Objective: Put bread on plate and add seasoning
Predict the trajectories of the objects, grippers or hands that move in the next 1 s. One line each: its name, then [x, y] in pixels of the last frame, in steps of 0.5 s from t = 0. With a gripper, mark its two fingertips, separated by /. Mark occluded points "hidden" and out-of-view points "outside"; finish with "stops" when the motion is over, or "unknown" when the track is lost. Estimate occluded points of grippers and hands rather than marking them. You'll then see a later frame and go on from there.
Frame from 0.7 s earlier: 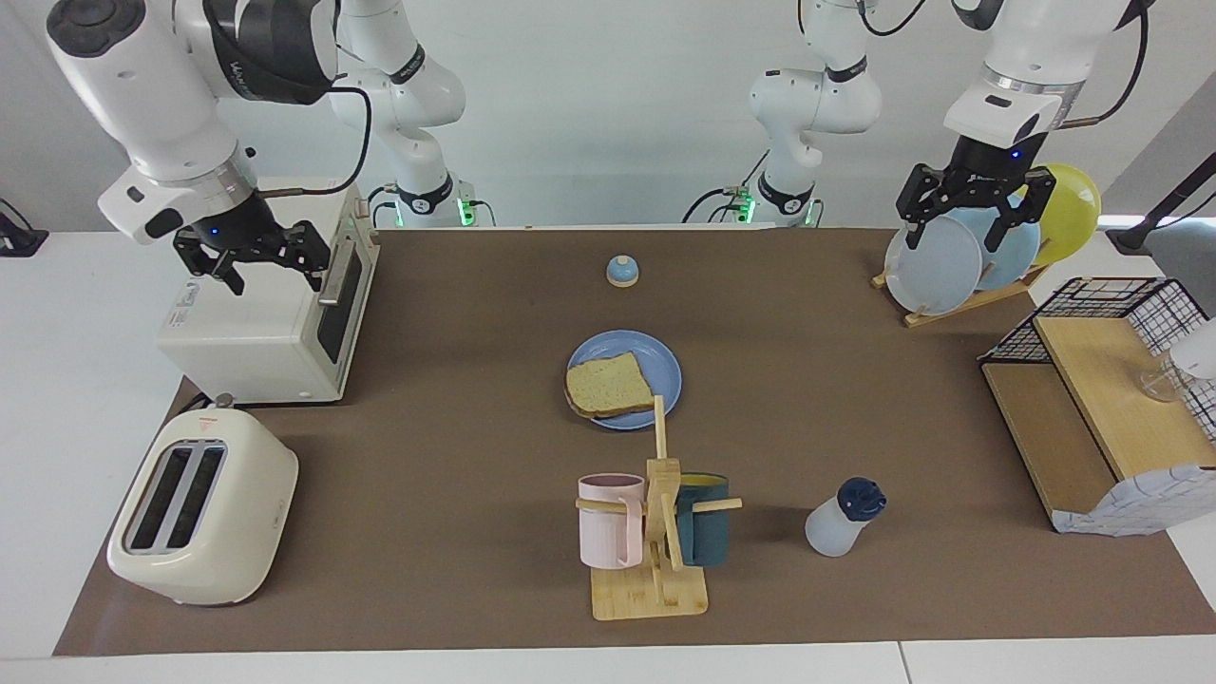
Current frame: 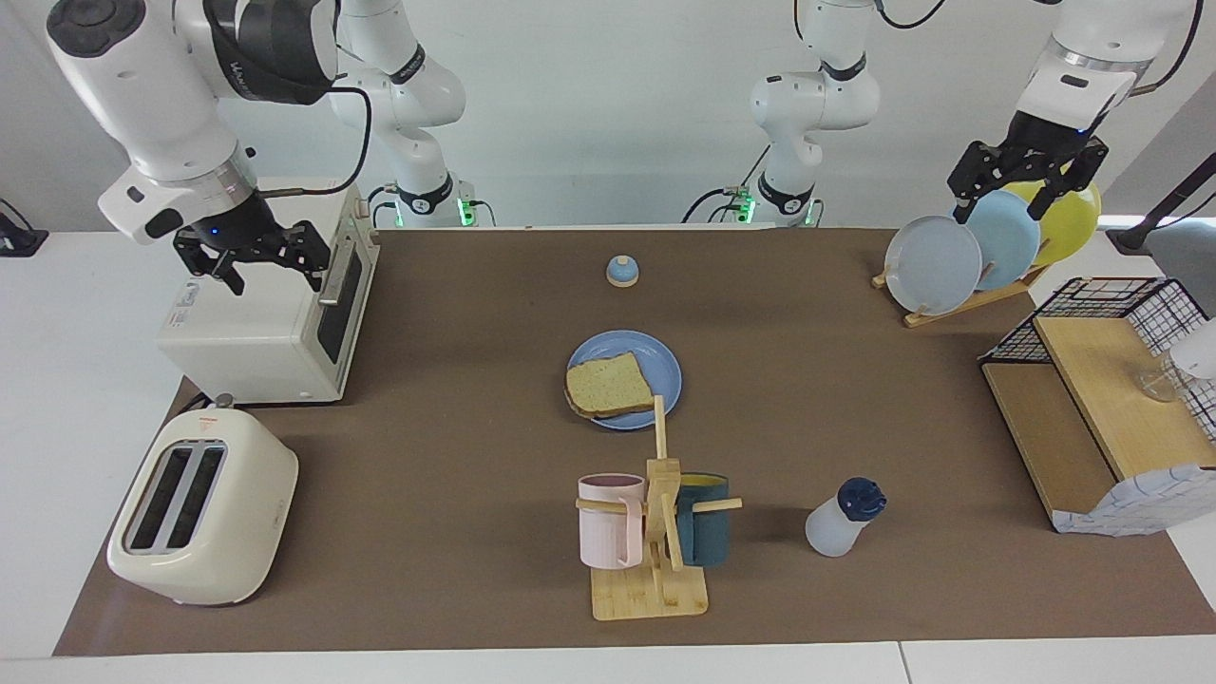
robot's left gripper: [964, 218]/[1033, 213] [917, 245]/[980, 246] [918, 247]/[984, 249]

